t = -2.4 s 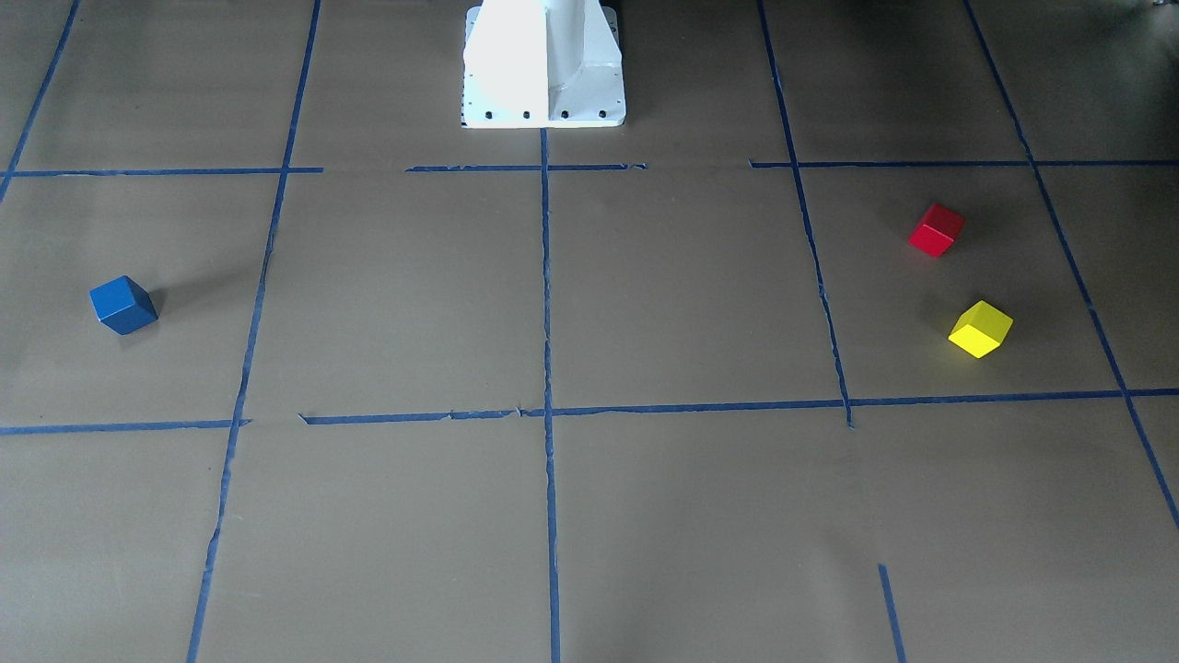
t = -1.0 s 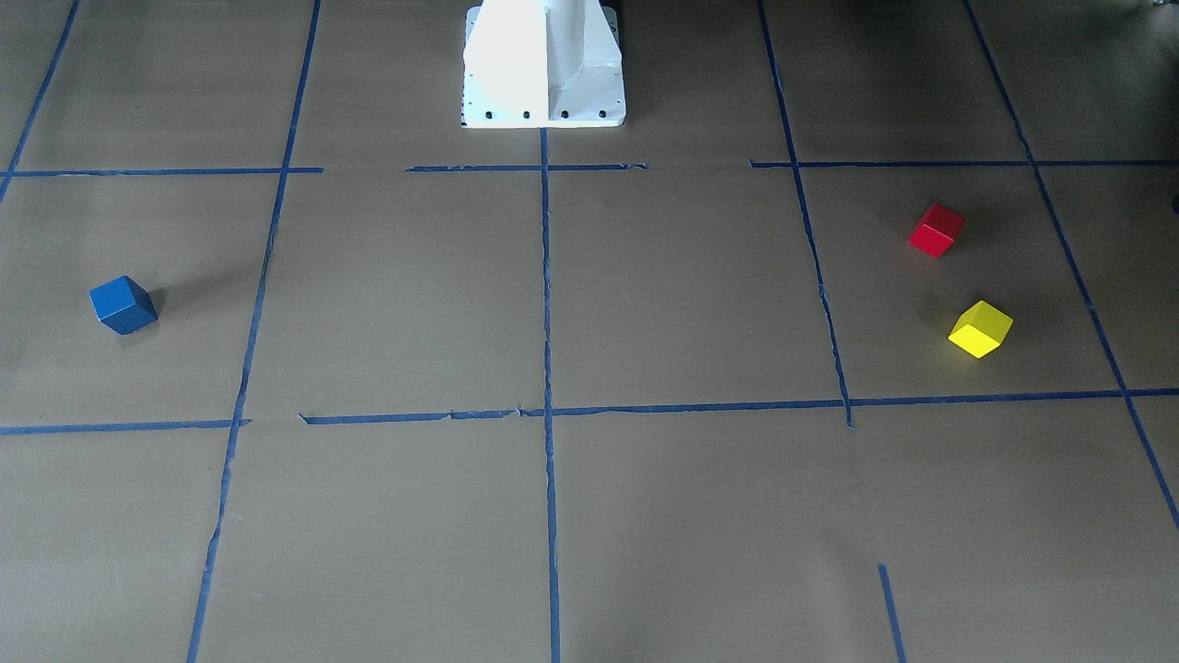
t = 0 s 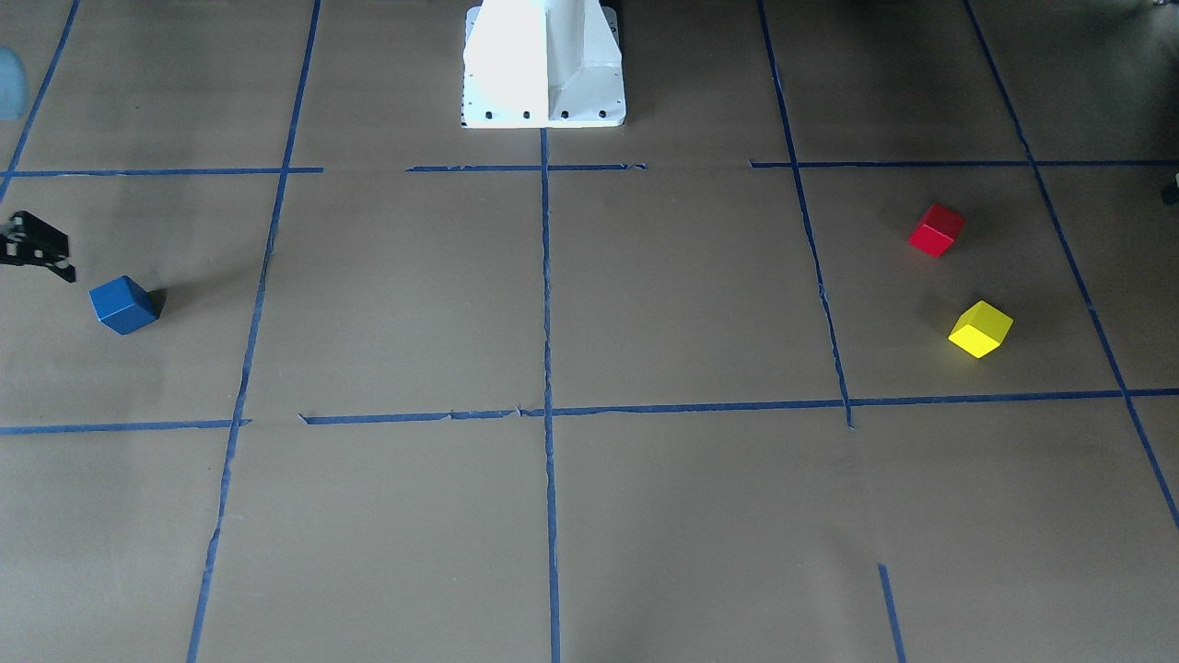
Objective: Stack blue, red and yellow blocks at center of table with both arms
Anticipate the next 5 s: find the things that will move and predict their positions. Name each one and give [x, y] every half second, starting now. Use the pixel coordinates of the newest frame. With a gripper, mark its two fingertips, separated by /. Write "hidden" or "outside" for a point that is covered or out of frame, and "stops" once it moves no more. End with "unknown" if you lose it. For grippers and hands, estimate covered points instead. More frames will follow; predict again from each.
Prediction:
blue block: [123, 306] [123, 306] [127, 307] [141, 309] [154, 312] [257, 317] [412, 328] [503, 332] [542, 328] stops
robot's right gripper: [68, 276]/outside [138, 284]/[67, 309] [148, 285]/[79, 310] [150, 300]/[92, 321] [157, 307]/[117, 322] [266, 317]/[226, 326] [445, 334]/[407, 336] [534, 341]/[495, 340] [564, 332]/[526, 331] [572, 329]/[528, 330] [579, 317]/[511, 322]

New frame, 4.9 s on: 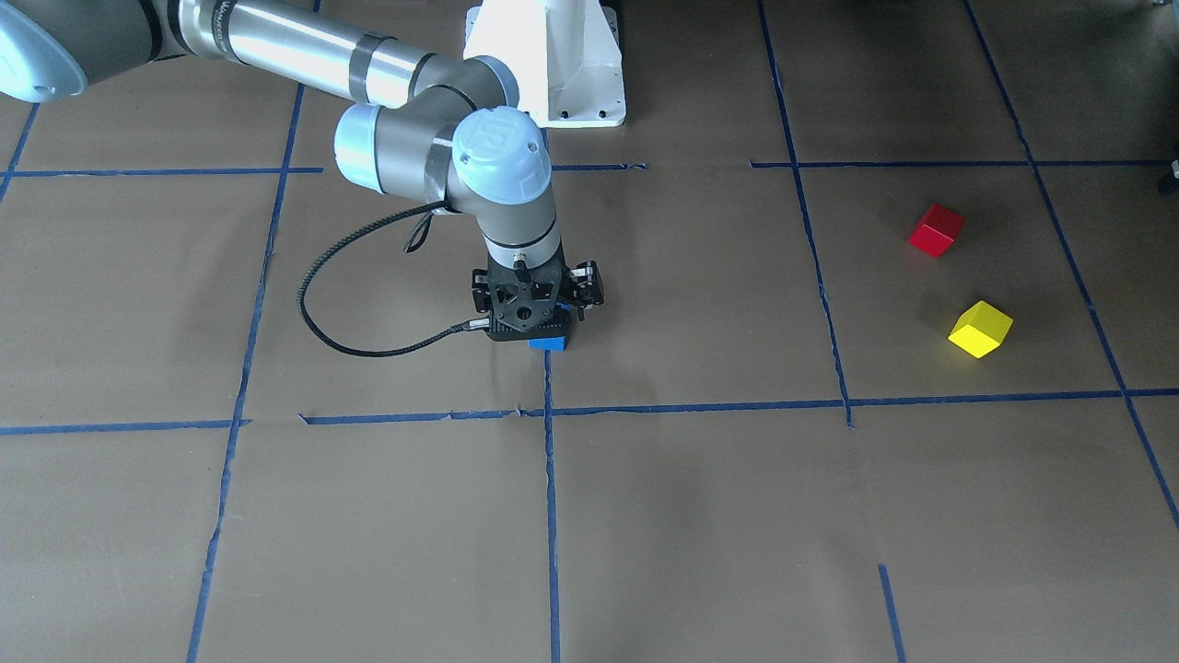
red block: [936, 230] [936, 230] [936, 230] [936, 230] [936, 230] [936, 230] [928, 230] [894, 234] [777, 252] [660, 271] [556, 288]
robot's left gripper: outside/[1159, 192] [1148, 244]/[1082, 218] [1045, 260]/[986, 227] [985, 243]/[931, 213] [968, 243]/[914, 216] [956, 243]/[905, 216] [940, 243]/[908, 225] [914, 246]/[882, 229] [792, 265]/[754, 251] [653, 260]/[613, 252] [572, 290]/[532, 286]
robot's right gripper: [581, 319]/[514, 324] [498, 290]/[425, 294] [385, 252]/[312, 259] [371, 252]/[298, 258] [370, 251]/[297, 258] [365, 247]/[292, 255] [358, 245]/[285, 252] [338, 239]/[265, 246] [272, 242]/[198, 248] [231, 231]/[156, 238] [192, 231]/[115, 239]

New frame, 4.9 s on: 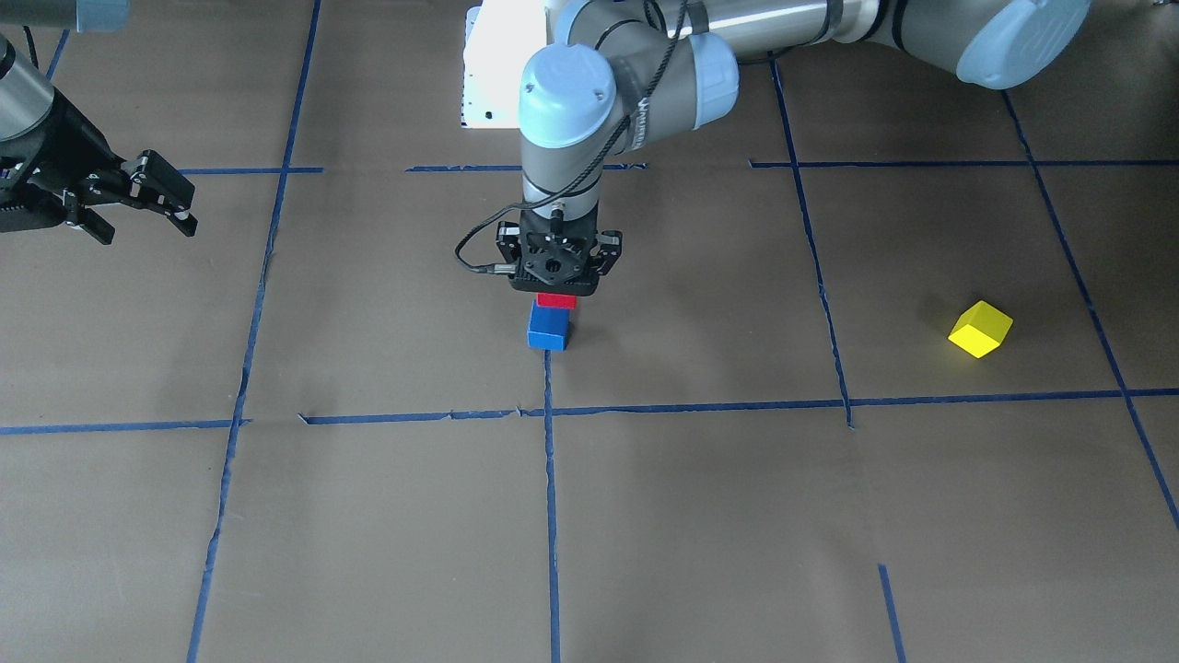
robot's left gripper: [576, 286]/[535, 283] [564, 303]/[524, 297] [559, 313]/[520, 307] [563, 315]/[523, 309] [563, 314]/[524, 309] [564, 315]/[519, 309] [572, 317]/[503, 306] [670, 323]/[596, 309] [862, 351]/[789, 324] [1012, 344]/[943, 313] [1037, 325]/[971, 297]
robot's right gripper: [192, 231]/[116, 239] [192, 232]/[115, 241] [194, 234]/[118, 242] [196, 233]/[119, 242] [197, 234]/[120, 242] [197, 234]/[120, 243] [196, 234]/[119, 243] [190, 234]/[113, 243] [162, 235]/[83, 244] [153, 240]/[74, 247] [154, 242]/[76, 249]

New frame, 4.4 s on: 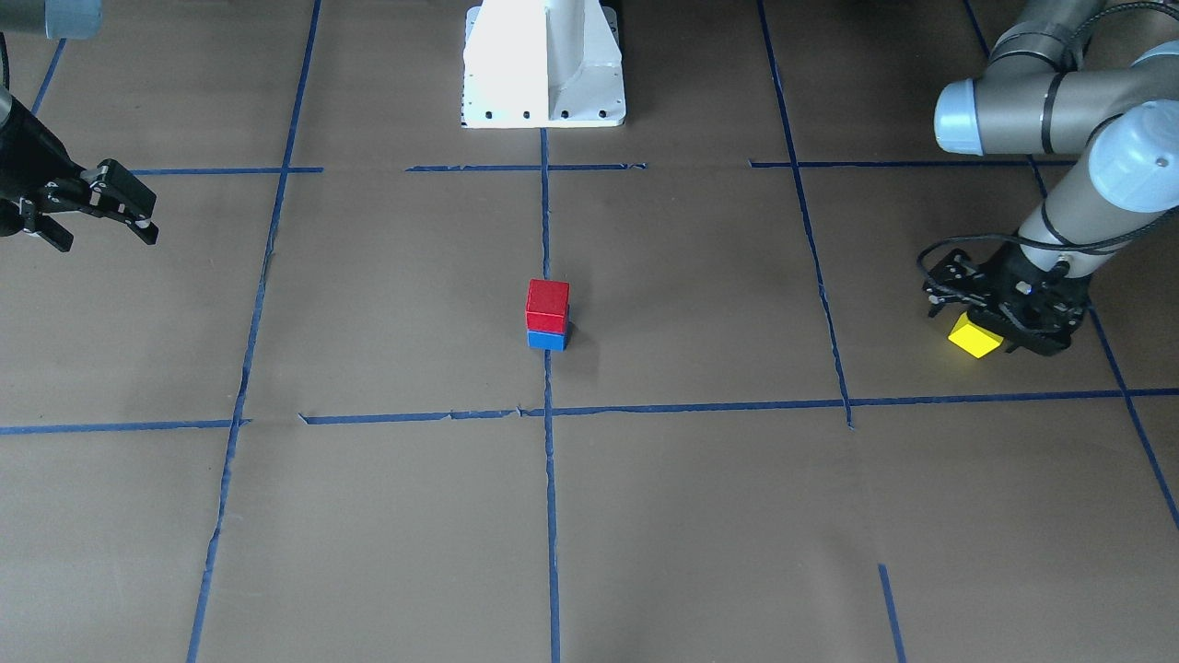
yellow block: [980, 328] [980, 328] [980, 328] [980, 328] [980, 328] [976, 328] [927, 334] [838, 338] [732, 313] [627, 288] [535, 266]
robot's left gripper: [1003, 349]/[932, 317] [1037, 325]/[971, 296] [1033, 342]/[969, 313] [1019, 347]/[959, 316] [1009, 343]/[951, 312] [995, 342]/[939, 311] [963, 342]/[930, 322] [826, 347]/[791, 329] [641, 301]/[602, 288] [552, 265]/[510, 255] [553, 276]/[511, 270]
robot's right gripper: [153, 239]/[74, 246] [154, 242]/[75, 249] [155, 243]/[78, 251] [157, 242]/[79, 250] [158, 242]/[80, 250] [158, 242]/[80, 250] [158, 241]/[80, 249] [132, 242]/[53, 248] [53, 255]/outside outside outside

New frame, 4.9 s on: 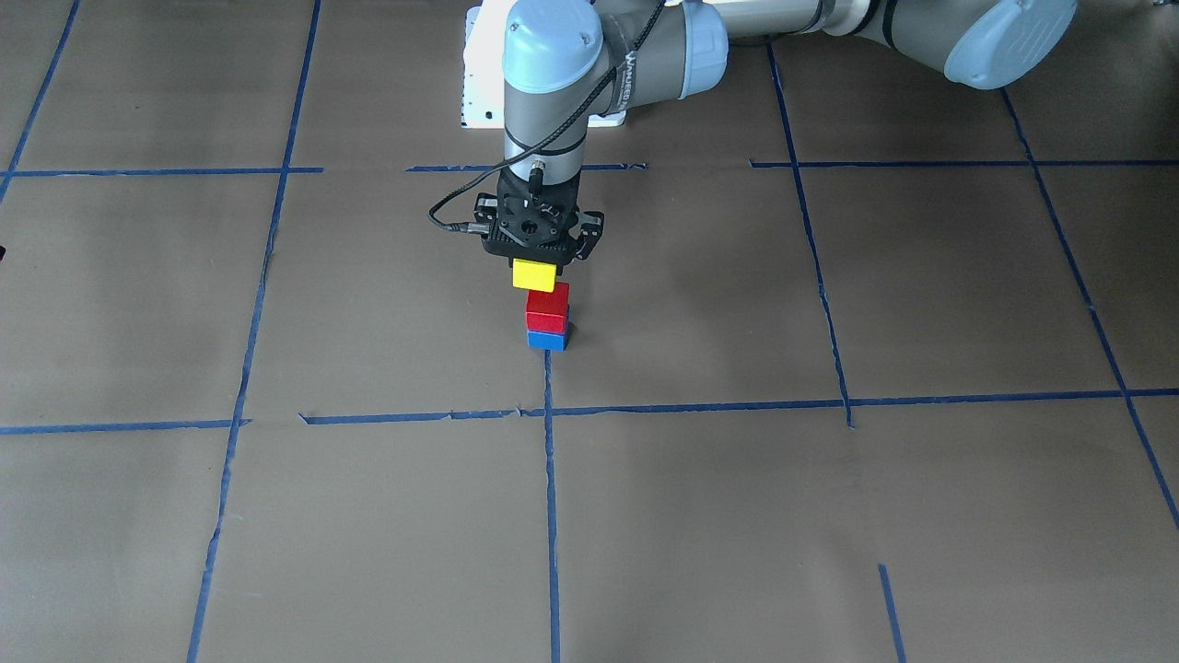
robot's left gripper: [552, 274]/[510, 267] [559, 290]/[518, 285] [560, 295]/[518, 290] [560, 295]/[518, 290] [561, 296]/[519, 291] [571, 295]/[510, 288] [594, 290]/[518, 280] [758, 272]/[679, 258] [1015, 252]/[935, 230] outside/[1135, 202] outside
robot's right gripper: outside outside [2, 254]/outside [2, 254]/outside [4, 253]/outside [6, 251]/outside [7, 251]/outside outside outside outside outside

